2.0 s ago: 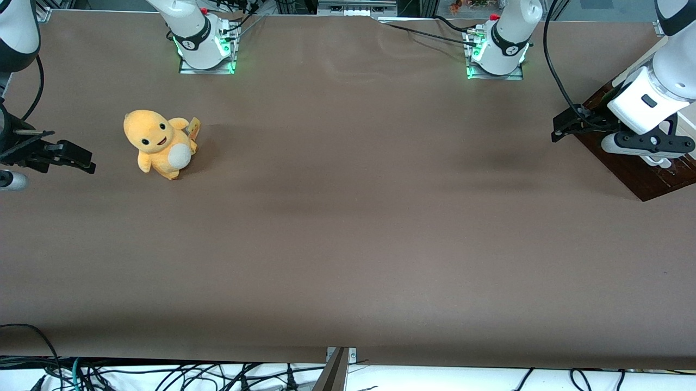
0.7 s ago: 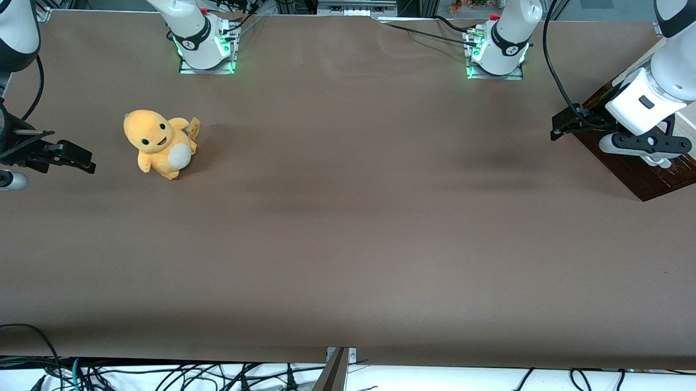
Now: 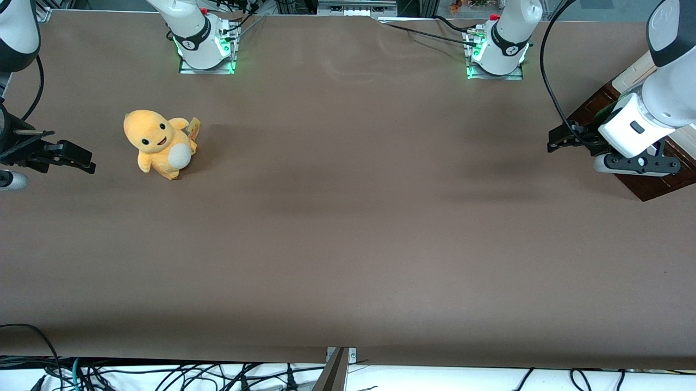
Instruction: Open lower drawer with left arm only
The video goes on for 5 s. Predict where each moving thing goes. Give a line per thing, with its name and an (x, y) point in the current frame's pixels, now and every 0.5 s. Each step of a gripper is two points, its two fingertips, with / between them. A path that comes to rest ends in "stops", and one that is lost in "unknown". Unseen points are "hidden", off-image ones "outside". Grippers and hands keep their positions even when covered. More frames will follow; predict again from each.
gripper: (549, 148)/(589, 151) (553, 148)/(594, 149) (547, 136)/(593, 127) (563, 132)/(606, 113) (575, 141)/(612, 121) (602, 137)/(635, 117) (601, 149)/(627, 133) (616, 154)/(643, 140) (614, 147)/(637, 135) (618, 145)/(636, 135) (620, 144)/(635, 135)

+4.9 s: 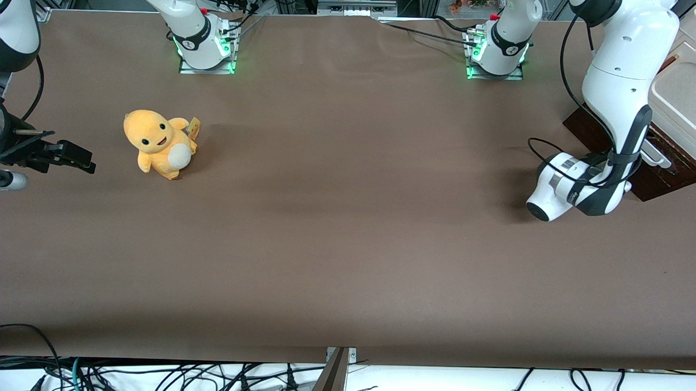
lower wooden drawer with white handle: (662, 128) (662, 128) (662, 128) (662, 128) (662, 128) (660, 130) (655, 134) (651, 137) (648, 139) stops
gripper: (620, 144)/(635, 135) (618, 144)/(634, 135) (622, 142)/(639, 133) (627, 140)/(634, 136) (629, 139)/(634, 137) (627, 141)/(632, 138) (622, 144)/(627, 142) (618, 148)/(623, 145) (615, 150)/(620, 147) (612, 152)/(618, 149) (610, 153)/(615, 151)

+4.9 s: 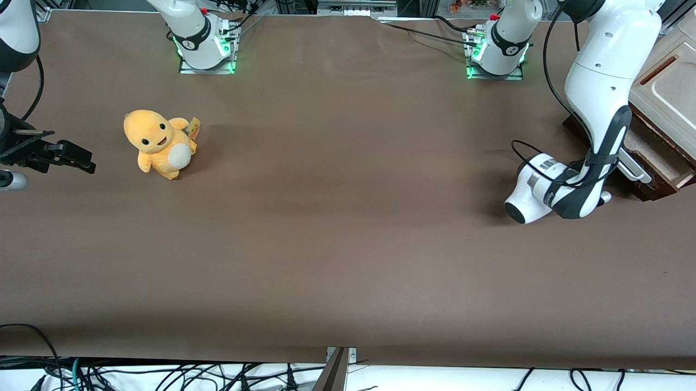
gripper: (611, 153)/(615, 151) (609, 155)/(614, 152) (607, 156)/(612, 153) (606, 156)/(611, 154) (606, 157)/(610, 154) (601, 158)/(611, 153) (591, 163)/(615, 151) (582, 165)/(606, 151) (572, 166)/(604, 150) (561, 160)/(601, 146) (566, 143)/(609, 138)

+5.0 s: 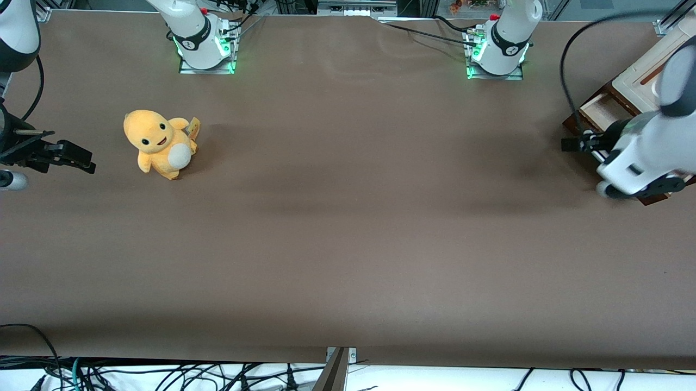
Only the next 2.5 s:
gripper: (566, 142)/(609, 137) (574, 142)/(617, 141) (560, 146)/(601, 152) (563, 144)/(604, 148) stops

